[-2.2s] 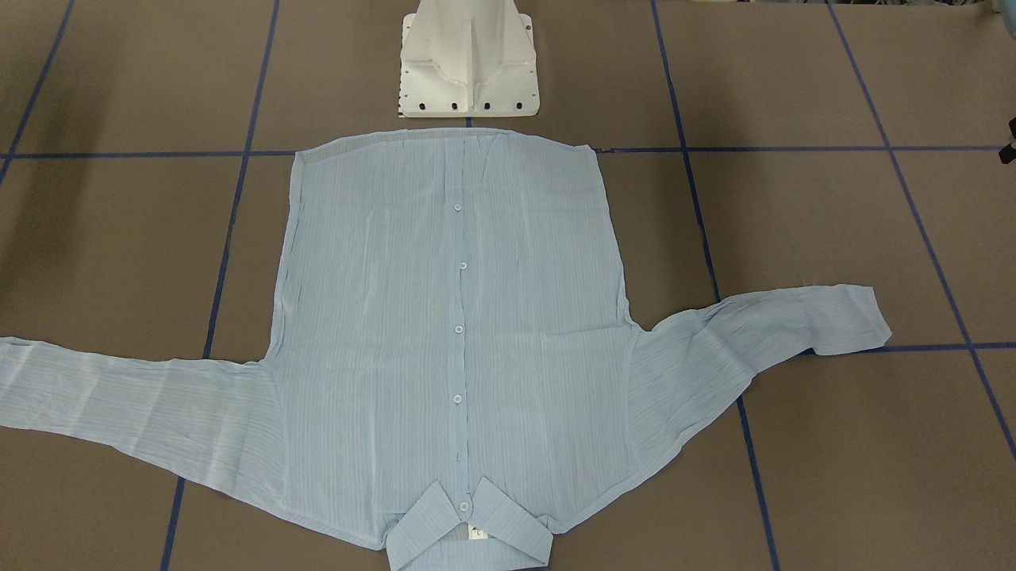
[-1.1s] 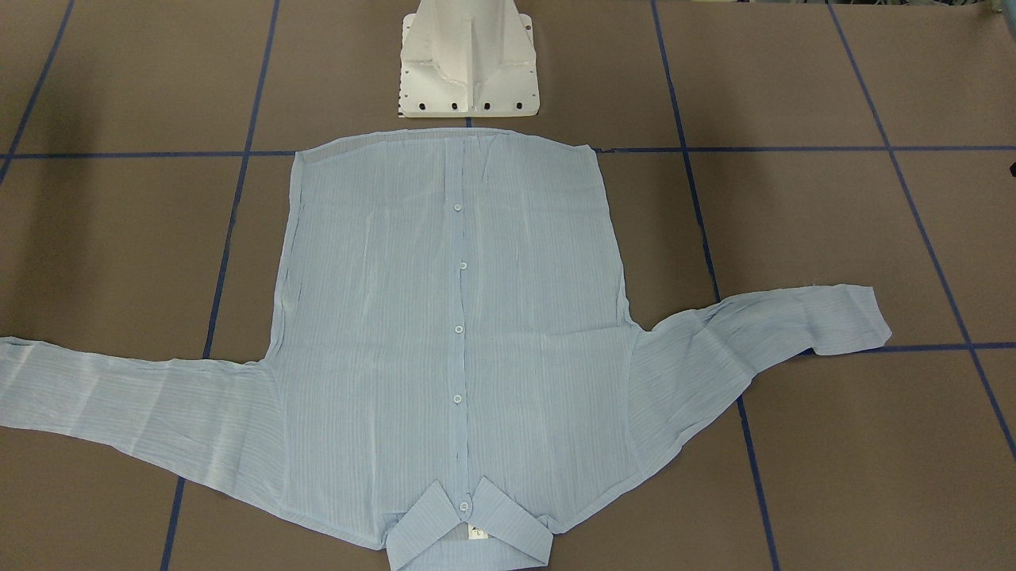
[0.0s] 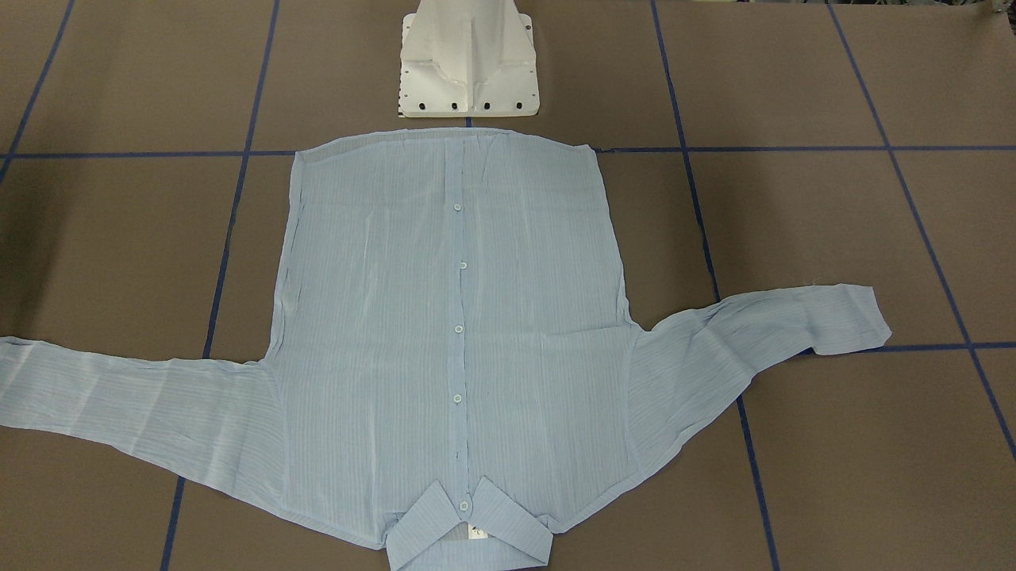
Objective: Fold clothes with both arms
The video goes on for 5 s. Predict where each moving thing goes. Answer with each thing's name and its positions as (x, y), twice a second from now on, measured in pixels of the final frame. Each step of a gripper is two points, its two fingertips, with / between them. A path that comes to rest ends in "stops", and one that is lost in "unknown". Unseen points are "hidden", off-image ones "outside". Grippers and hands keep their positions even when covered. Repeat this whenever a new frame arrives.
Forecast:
light blue shirt: (446, 351) (446, 351) (446, 351) (446, 351) (446, 351) (445, 351) (445, 351) (454, 349) (467, 348) (475, 345) (481, 343)
robot's right gripper: outside outside outside outside outside outside outside outside (171, 416)/(170, 416) (332, 399)/(331, 399) (436, 376)/(435, 376)

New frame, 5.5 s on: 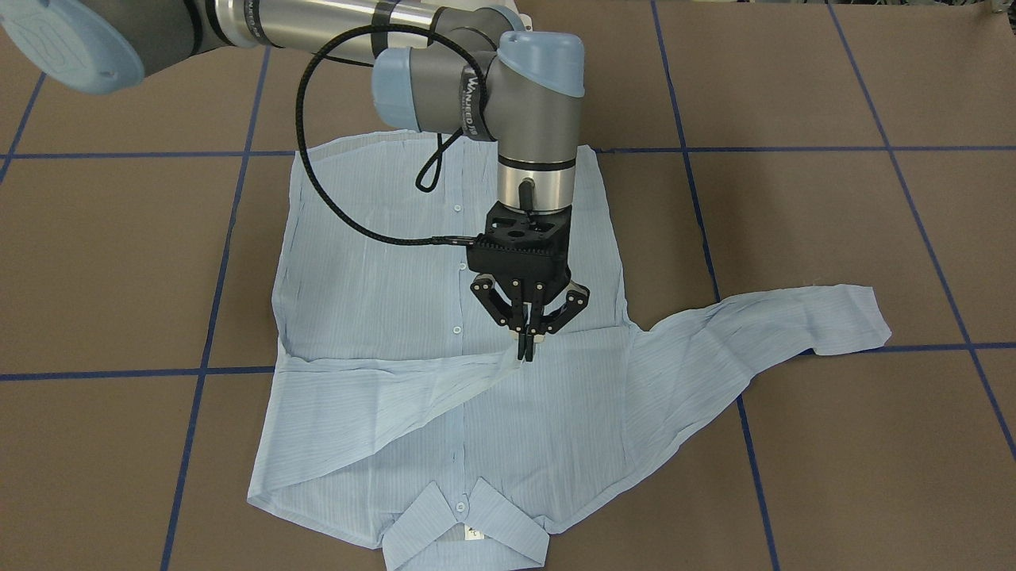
robot's left gripper: outside outside outside/(1010, 258) (967, 321)/(905, 294) (902, 316)/(848, 294) (883, 302)/(838, 286) (875, 298)/(842, 287) (878, 300)/(845, 289) (871, 299)/(845, 290) (861, 296)/(846, 291) (842, 290)/(841, 290)
robot's right gripper: (525, 360)/(522, 359) (585, 357)/(535, 348) (527, 372)/(455, 358) (316, 321)/(234, 320) (128, 302)/(46, 314) (87, 292)/(7, 306) stops

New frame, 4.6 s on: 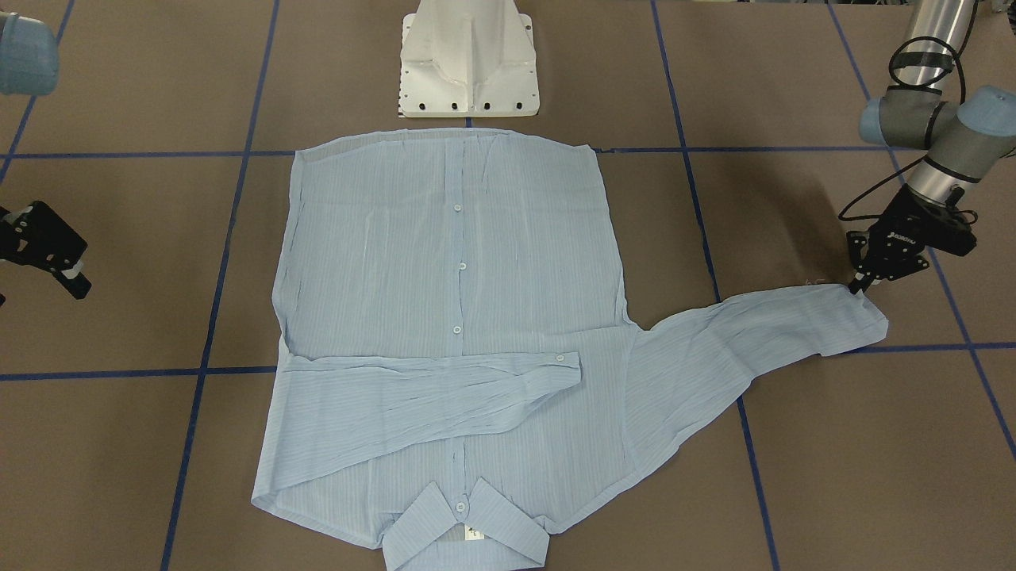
light blue shirt: (489, 341) (487, 341) (480, 341) (466, 341) (460, 341) stops
robot's left gripper: (852, 293)/(851, 292) (834, 289)/(833, 288) (776, 297)/(775, 296) (627, 334)/(626, 333) (479, 333)/(477, 333) (405, 323)/(397, 320) (411, 314)/(360, 297) (476, 273)/(417, 250) (553, 219)/(499, 197) (598, 189)/(550, 178) (618, 176)/(571, 167)
robot's right gripper: (84, 295)/(4, 308) (83, 295)/(4, 308) (84, 295)/(5, 307) (84, 295)/(5, 307) (84, 295)/(5, 307) (84, 296)/(5, 308) (84, 295)/(7, 305) (139, 272)/(70, 275) (243, 189)/(186, 189) (284, 148)/(231, 146) (287, 145)/(235, 143)

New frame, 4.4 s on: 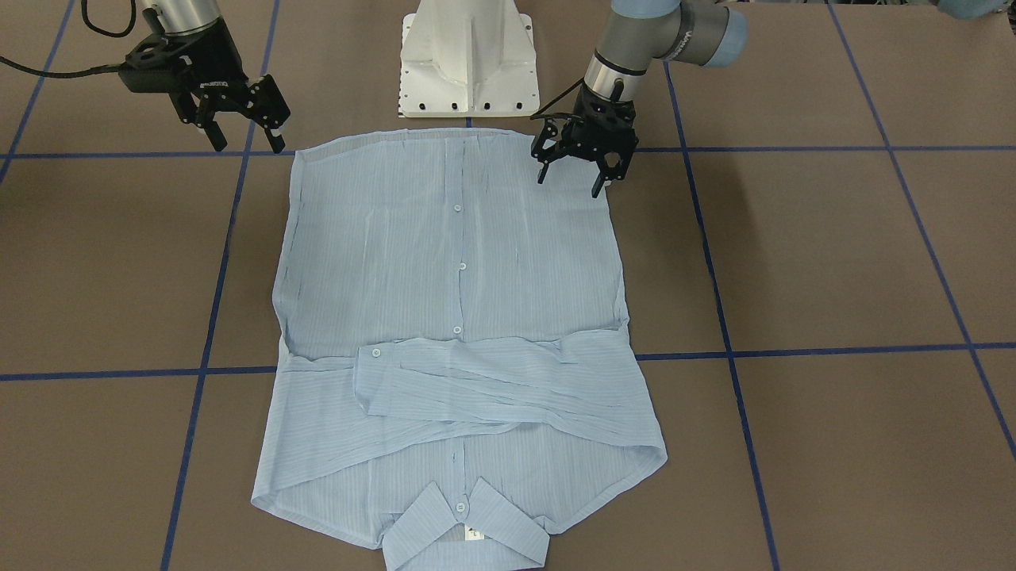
robot's left gripper: (590, 196)/(541, 183) (616, 179)/(570, 170) (613, 157)/(571, 152) (606, 154)/(575, 151) (596, 159)/(570, 158) (587, 158)/(580, 157) (580, 151)/(580, 151) (572, 147)/(572, 147) stops
robot's right gripper: (279, 153)/(226, 151) (287, 145)/(234, 143) (287, 146)/(234, 144) (287, 147)/(234, 145) (287, 150)/(234, 147) (288, 149)/(235, 147) (294, 147)/(242, 145) (294, 157)/(245, 157) (293, 162)/(261, 162) (294, 162)/(268, 161) (311, 164)/(287, 164)

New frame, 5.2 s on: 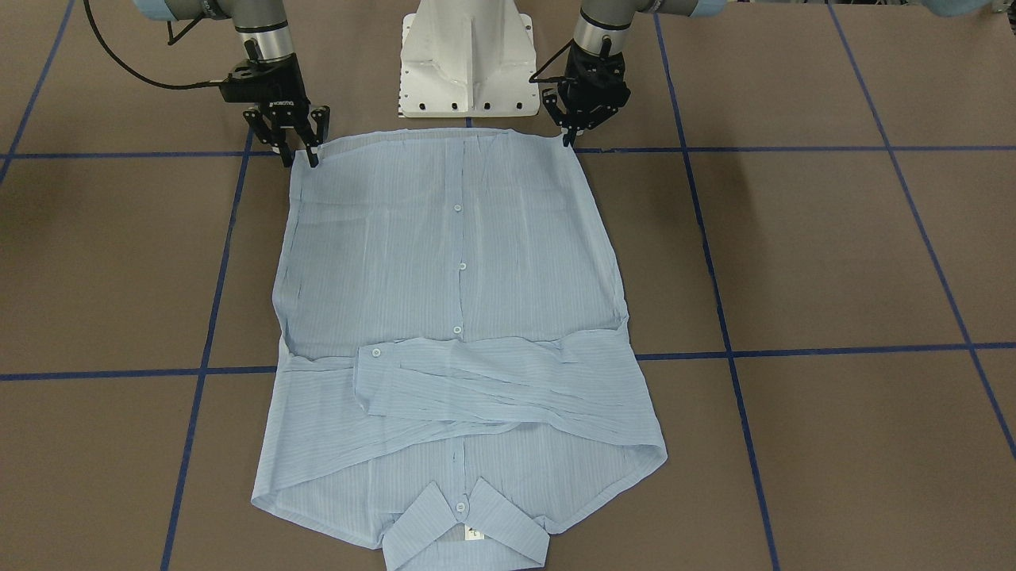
light blue shirt: (452, 339) (452, 339) (449, 299) (445, 254) (442, 222) (444, 249) (445, 276) (446, 301) (446, 311) stops
robot's left gripper: (567, 145)/(567, 145) (567, 145)/(567, 145) (566, 144)/(566, 144) (558, 97)/(558, 97) (574, 2)/(574, 2) (567, 82)/(566, 82) (591, 163)/(590, 163) (588, 261)/(588, 261) (604, 329)/(604, 329) (615, 349)/(615, 349) (619, 350)/(617, 350)
robot's right gripper: (315, 167)/(291, 167) (312, 168)/(293, 167) (306, 160)/(306, 160) (299, 94)/(299, 94) (283, 17)/(283, 17) (266, 56)/(266, 56) (287, 151)/(287, 151) (266, 227)/(265, 227) (271, 309)/(271, 309) (261, 329)/(261, 329) (258, 336)/(253, 334)

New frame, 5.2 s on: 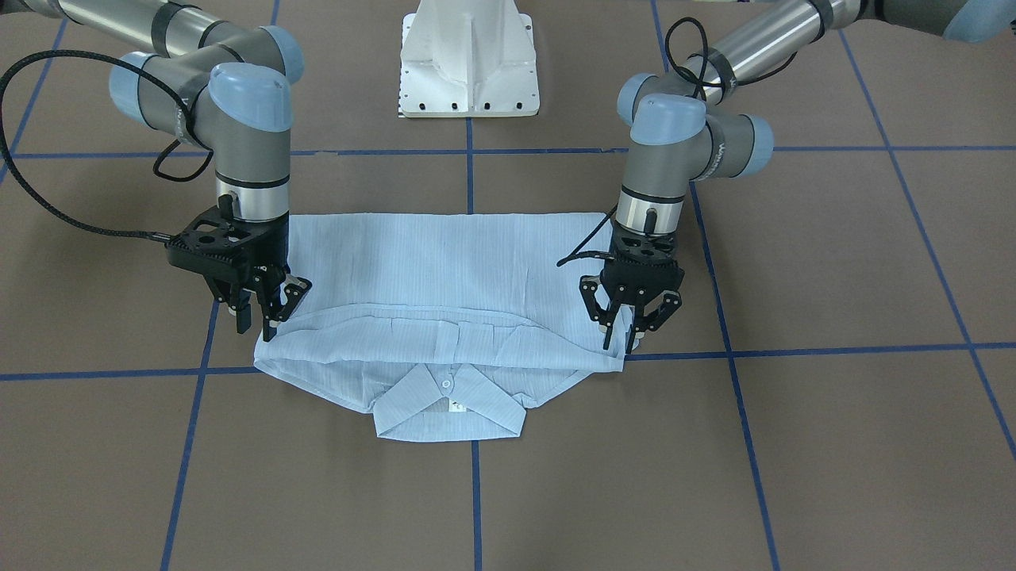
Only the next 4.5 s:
light blue shirt: (446, 311) (446, 311) (446, 311) (446, 311) (446, 311) (446, 311) (446, 311) (453, 315) (493, 342) (522, 362)
robot's left gripper: (625, 350)/(607, 347) (637, 311)/(583, 292) (623, 262)/(572, 244) (610, 244)/(565, 230) (610, 242)/(572, 231) (606, 231)/(577, 222) (594, 215)/(594, 215) (605, 226)/(605, 226) (678, 306)/(678, 306) (710, 450)/(710, 450)
robot's right gripper: (268, 339)/(246, 332) (290, 331)/(228, 316) (292, 329)/(229, 314) (293, 328)/(230, 314) (292, 329)/(229, 314) (292, 329)/(229, 314) (292, 329)/(229, 314) (292, 329)/(229, 314) (295, 328)/(233, 313) (307, 322)/(245, 309)

